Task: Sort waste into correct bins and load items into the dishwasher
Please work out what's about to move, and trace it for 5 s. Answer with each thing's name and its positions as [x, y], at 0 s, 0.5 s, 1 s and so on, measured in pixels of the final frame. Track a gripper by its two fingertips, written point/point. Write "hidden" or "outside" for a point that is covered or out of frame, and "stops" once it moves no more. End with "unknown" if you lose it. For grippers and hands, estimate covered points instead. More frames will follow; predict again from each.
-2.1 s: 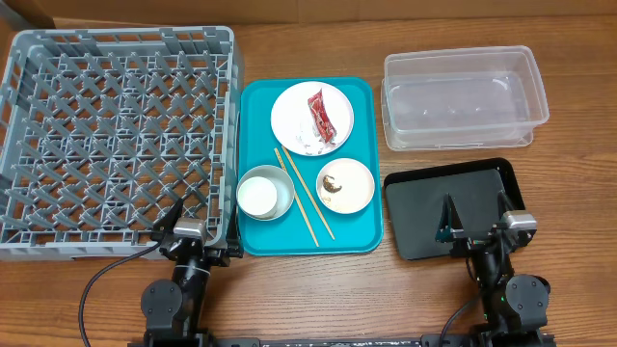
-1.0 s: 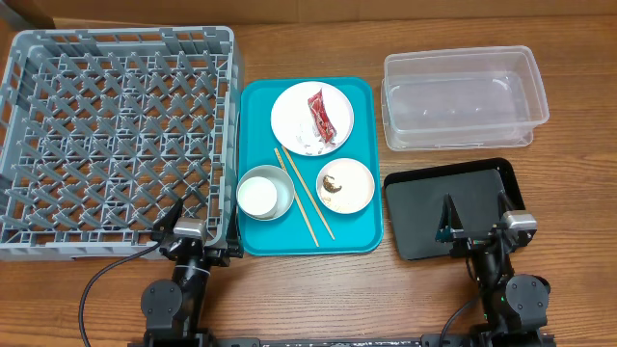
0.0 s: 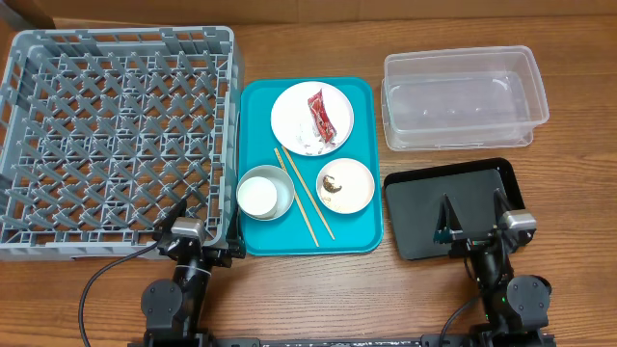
red wrapper: [321, 116] [321, 116] [321, 116] [321, 116] [321, 116] [321, 116] hidden hidden [336, 118] hidden hidden
white plate: [312, 118] [312, 118] [312, 118] [312, 118] [312, 118] [312, 118] [312, 118] [312, 118] [324, 116] [328, 117] [329, 118]
robot's left gripper: [188, 201]/[237, 207] [188, 213]/[237, 216] [183, 213]/[233, 210] [184, 223]/[233, 218] [183, 222]/[233, 217] [180, 221]/[230, 214] [166, 220]/[216, 208] stops
robot's right gripper: [444, 196]/[494, 192] [441, 181]/[492, 178] [430, 152]/[481, 151] [418, 144]/[467, 142] [367, 138]/[415, 124] [308, 114]/[346, 92] [289, 133]/[320, 112] [289, 142]/[317, 126] [300, 143]/[306, 140] [305, 122]/[306, 122] [350, 86]/[356, 85]

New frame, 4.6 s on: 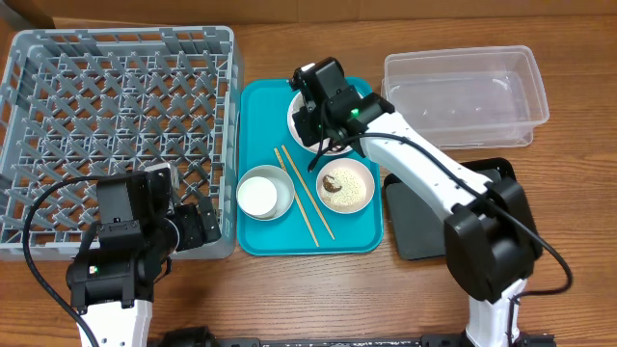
red wrapper: hidden hidden [336, 121] [336, 121] [336, 121] hidden hidden [449, 119] [449, 119] hidden [449, 119]
robot's right gripper: [307, 120]/[307, 120] [377, 77]/[383, 76] [384, 67]/[415, 67] [323, 94]/[352, 89] [329, 128]/[344, 127] [340, 129]/[341, 129] [419, 72]/[420, 72] [412, 83]/[440, 92] [427, 125]/[462, 134] [383, 171]/[413, 169] [309, 202]/[329, 192]

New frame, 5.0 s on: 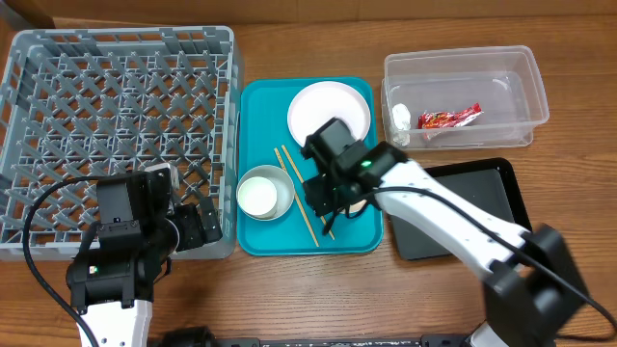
pale pink bowl: [345, 185] [345, 187] [345, 190] [358, 184] [404, 177] [416, 190] [427, 185] [453, 171] [458, 166] [452, 169] [433, 177]
white rice: [346, 187] hidden [346, 191] [359, 186] [407, 180] [424, 196] [445, 208] [450, 208] stops
robot's right gripper: [309, 202]/[329, 192] [316, 207]/[325, 203] [325, 206]/[325, 206] [328, 184]/[328, 184] [386, 170]/[386, 170] [406, 176]/[406, 176] [430, 168]/[430, 168] [465, 151]/[465, 151] [473, 145]/[472, 145] [462, 150]/[462, 150] [430, 160]/[430, 160]

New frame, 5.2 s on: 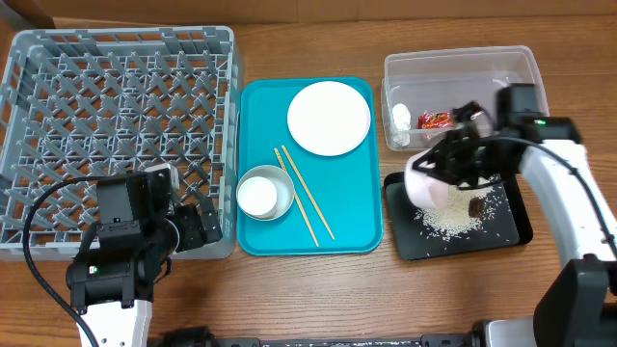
pale pink bowl: [426, 180] [373, 127] [340, 116] [319, 128] [312, 135] stops
white cup: [257, 196] [257, 196] [257, 196] [257, 196] [257, 196] [257, 196] [260, 194] [271, 184] [281, 174] [298, 149] [304, 143]
robot's left gripper: [166, 224]/[216, 212] [166, 224]/[216, 212] [166, 223]/[216, 211] [166, 223]/[216, 211] [166, 223]/[216, 211] [166, 219]/[216, 207] [166, 219]/[216, 207] [166, 219]/[216, 207] [174, 208]/[223, 198] [223, 159]/[260, 167] [262, 140]/[278, 165]
robot's right gripper: [412, 170]/[413, 170] [353, 139]/[353, 139] [316, 117]/[317, 117] [296, 155]/[302, 150] [296, 154]/[314, 141] [271, 184]/[291, 173] [274, 194]/[289, 190] [283, 194]/[284, 194] [303, 167]/[304, 167] [342, 136]/[343, 136] [325, 149]/[325, 149]

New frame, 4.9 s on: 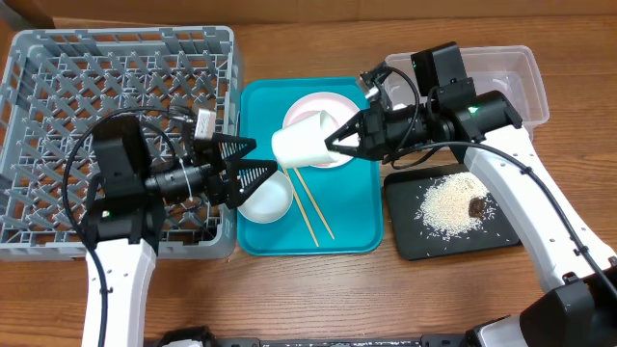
white cup: [306, 142] [300, 147] [300, 147] [300, 147] [299, 144] [270, 146] [204, 157] [165, 172] [150, 190] [148, 200] [148, 200]
robot's left gripper: [256, 143]/[275, 164] [293, 134]/[305, 171] [302, 136]/[313, 169] [305, 141]/[314, 168] [305, 142]/[313, 166] [283, 142]/[296, 157] [202, 176]/[228, 171] [119, 193]/[150, 178] [130, 203]/[159, 189] [118, 190]/[163, 168] [202, 163]/[249, 160]
robot's right gripper: [326, 147]/[326, 147] [319, 155]/[319, 155] [319, 155]/[319, 155] [319, 155]/[319, 155] [319, 155]/[320, 156] [333, 137]/[340, 140] [413, 144]/[421, 147] [487, 158]/[494, 161] stops

